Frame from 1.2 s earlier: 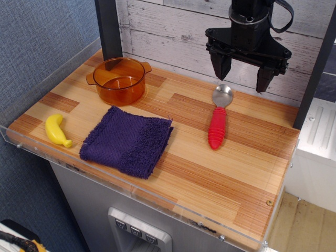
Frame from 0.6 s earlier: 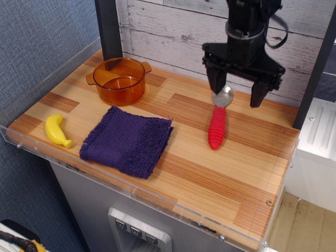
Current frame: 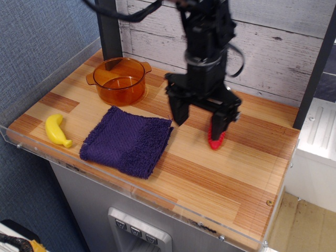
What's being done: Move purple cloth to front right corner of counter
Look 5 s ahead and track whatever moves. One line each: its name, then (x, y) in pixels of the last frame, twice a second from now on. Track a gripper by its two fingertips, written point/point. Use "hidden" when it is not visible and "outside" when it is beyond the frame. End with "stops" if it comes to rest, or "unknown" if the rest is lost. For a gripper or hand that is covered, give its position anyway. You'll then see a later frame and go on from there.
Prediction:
purple cloth: (128, 142) (128, 142) (128, 142) (128, 142) (136, 143) (150, 154) (175, 169) (211, 177) (224, 185) stops
black robot gripper: (180, 125)/(215, 140) (132, 134)/(168, 150) (105, 135)/(140, 149) (110, 141)/(141, 155) (120, 142)/(150, 157) (133, 152)/(164, 170) (159, 165)/(192, 185) (197, 172)/(233, 195) (210, 180)/(247, 205) (213, 169)/(252, 195) (220, 148)/(261, 174)

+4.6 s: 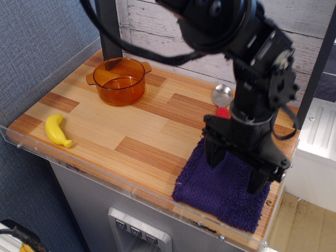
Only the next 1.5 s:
black robot gripper: (213, 167)/(253, 193) (216, 144)/(257, 169) (195, 123)/(233, 144) (173, 103)/(209, 119)

